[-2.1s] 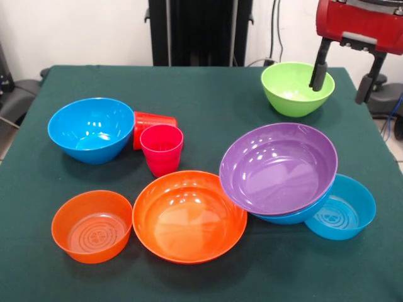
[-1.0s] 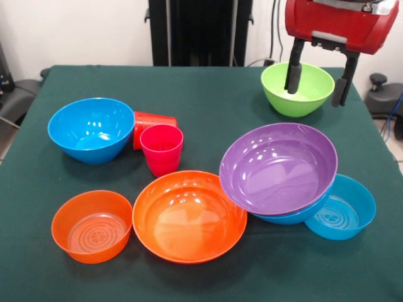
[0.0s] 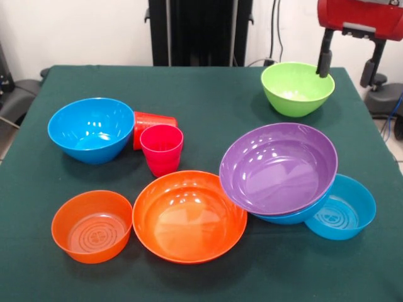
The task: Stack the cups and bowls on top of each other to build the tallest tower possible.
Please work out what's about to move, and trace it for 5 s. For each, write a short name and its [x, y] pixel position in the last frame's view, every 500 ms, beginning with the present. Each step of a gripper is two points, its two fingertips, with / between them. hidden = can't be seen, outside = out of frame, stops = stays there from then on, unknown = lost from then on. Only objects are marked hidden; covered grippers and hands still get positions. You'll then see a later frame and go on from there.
green bowl: [297, 89] [297, 89] [297, 89] [297, 89] [297, 89] [297, 89] [297, 89] [297, 88] [294, 88] [286, 91] [295, 91]
gripper: [362, 86]/[329, 78] [386, 73]/[354, 66] [396, 73]/[367, 67] [389, 80]/[362, 74] [371, 91]/[345, 84] [354, 102]/[330, 95] [325, 102]/[303, 95] [315, 100]/[296, 94] [326, 104]/[307, 99] [335, 107]/[316, 103] [337, 112]/[319, 109]

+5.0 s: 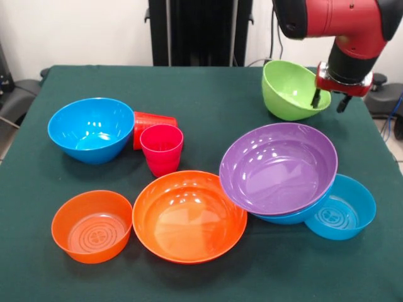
green bowl: [295, 91] [298, 87] [291, 91] [278, 96] [278, 92] [281, 90] [283, 100] [285, 124] [290, 128] [294, 138] [295, 135]
wide purple dish: [278, 169] [278, 169] [278, 169] [278, 169] [278, 169] [279, 170] [284, 188] [303, 253] hidden hidden hidden
large blue bowl: [283, 185] [283, 185] [283, 185] [283, 185] [283, 185] [284, 186] [290, 197] [309, 234] [303, 227] [313, 234] [315, 232]
small translucent blue bowl: [338, 207] [338, 207] [338, 207] [338, 207] [338, 207] [338, 207] [338, 205] [339, 198] stops
gripper: [337, 112]/[319, 109] [330, 115]/[312, 111] [323, 113]/[313, 111] [310, 107]/[310, 107] [314, 96]/[314, 96] [320, 88]/[320, 88] [325, 107]/[325, 107] [331, 130]/[331, 130] [336, 137]/[336, 137] [342, 145]/[342, 145] [346, 153]/[346, 153]

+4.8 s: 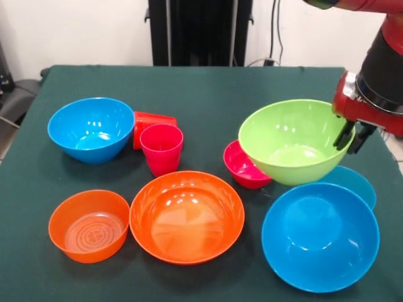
green bowl: [297, 141] [293, 127] [288, 112] [286, 116] [284, 146] [278, 182] [276, 199] [276, 206] [281, 199] [282, 192] [277, 174]
large blue bowl: [321, 237] [307, 225] [298, 219] [301, 221] [306, 224] [304, 223] [299, 219] [296, 212] [298, 202] [297, 196] [293, 186]
small translucent blue bowl: [339, 197] [339, 197] [339, 197] [339, 197] [339, 197] [339, 197] [339, 197] [341, 195] [347, 190] [350, 187] [352, 186]
small pink bowl: [254, 162] [254, 162] [254, 162] [254, 162] [254, 162] [254, 162] [254, 162] [254, 162] [254, 162] [253, 161] [249, 153]
wide orange dish: [187, 218] [187, 218] [187, 218] [187, 218] [187, 218] [187, 218] [184, 217] [181, 216] stops
small translucent orange bowl: [89, 226] [89, 226] [89, 226] [89, 226] [89, 226] [89, 226] [87, 226] [84, 226] stops
gripper: [346, 151]/[346, 151] [344, 142]/[344, 142] [346, 116]/[346, 116] [347, 119]/[347, 119] [344, 154]/[344, 154] [333, 194]/[333, 194] [328, 215]/[328, 215] [325, 215]/[325, 215] [329, 205]/[329, 205] [332, 198]/[332, 198] [323, 179]/[323, 179]

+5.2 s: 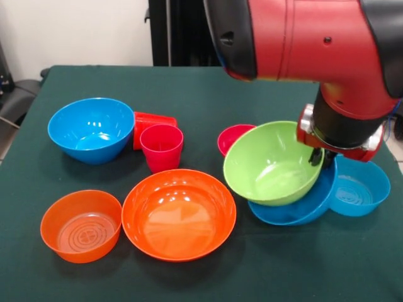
green bowl: [274, 164] [266, 160] [260, 159] [255, 156] [253, 158] [254, 156] [252, 154] [263, 160] [285, 177] [289, 188] [289, 189]
large blue bowl: [290, 181] [292, 181] [289, 178] [289, 177] [289, 177] [290, 174] [295, 171] [295, 170] [293, 177] [293, 187] [291, 186]
small translucent blue bowl: [353, 186] [353, 186] [354, 186] [358, 186] [358, 186] [359, 186] [361, 186] stops
small pink bowl: [247, 148] [246, 147] [244, 143] [242, 135] [242, 134] [242, 132] stops
gripper: [320, 168]/[320, 168] [314, 165]/[314, 165] [305, 168]/[305, 168] [296, 179]/[296, 179] [294, 179]/[294, 179] [297, 170]/[297, 170] [313, 167]/[289, 162] [324, 154]/[298, 149] [340, 130]/[310, 125] [351, 141]/[316, 135] [344, 178]/[309, 172]

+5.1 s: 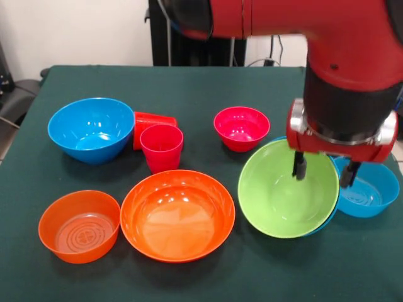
green bowl: [288, 189] [288, 189] [292, 191] [295, 193] [291, 191] [288, 189] [286, 188] [292, 187] [301, 186] [306, 185] [309, 185]
gripper: [341, 187]/[306, 181] [324, 213]/[294, 206] [328, 216]/[299, 210] [340, 216]/[311, 211] [349, 196]/[320, 191] [346, 178]/[315, 173] [335, 197]/[306, 192] [333, 203]/[306, 198] [326, 189]/[301, 184] [328, 185]/[304, 181] [338, 185]/[312, 181]

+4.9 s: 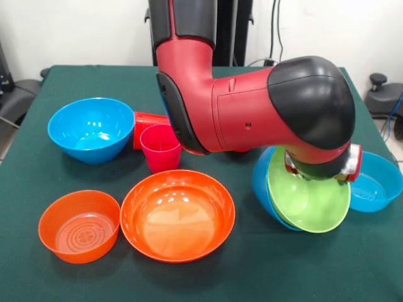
green bowl: [309, 185] [286, 173] [258, 162] [249, 162] stops
large blue bowl: [297, 184] [280, 176] [257, 168] [249, 168] stops
gripper: [339, 185]/[313, 181] [301, 183]/[277, 179] [247, 179]/[224, 172] [240, 179]/[217, 172] [244, 185]/[220, 178] [263, 189]/[237, 182] [277, 197]/[248, 190] [276, 204]/[247, 197] [290, 201]/[261, 195] [317, 194]/[287, 189] [313, 183]/[285, 177]

